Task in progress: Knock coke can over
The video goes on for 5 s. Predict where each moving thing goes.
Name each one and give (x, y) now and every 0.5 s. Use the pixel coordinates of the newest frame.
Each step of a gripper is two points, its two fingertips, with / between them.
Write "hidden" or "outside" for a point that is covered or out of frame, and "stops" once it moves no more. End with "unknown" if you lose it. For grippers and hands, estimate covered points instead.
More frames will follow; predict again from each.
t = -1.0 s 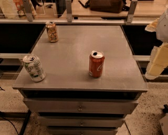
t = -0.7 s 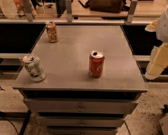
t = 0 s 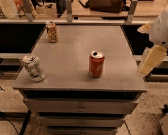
red coke can: (97, 64) (97, 64) (97, 64) (97, 64) (97, 64) (97, 64) (94, 66) (93, 64) (94, 57) (98, 53) (104, 54)
robot gripper: (140, 75)/(138, 30) (126, 73)/(125, 33) (116, 74)/(116, 38) (109, 75)/(109, 43) (103, 77)/(104, 47) (98, 78)/(100, 51) (90, 74)/(94, 58) (89, 70)/(92, 56) (90, 64)/(92, 50) (95, 61)/(96, 47) (102, 62)/(103, 48)

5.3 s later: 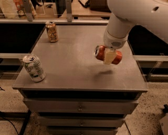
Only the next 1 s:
red coke can: (108, 55) (111, 57) (114, 60)
robot gripper: (107, 63)/(107, 50) (110, 66)/(110, 52) (114, 68)/(113, 55)

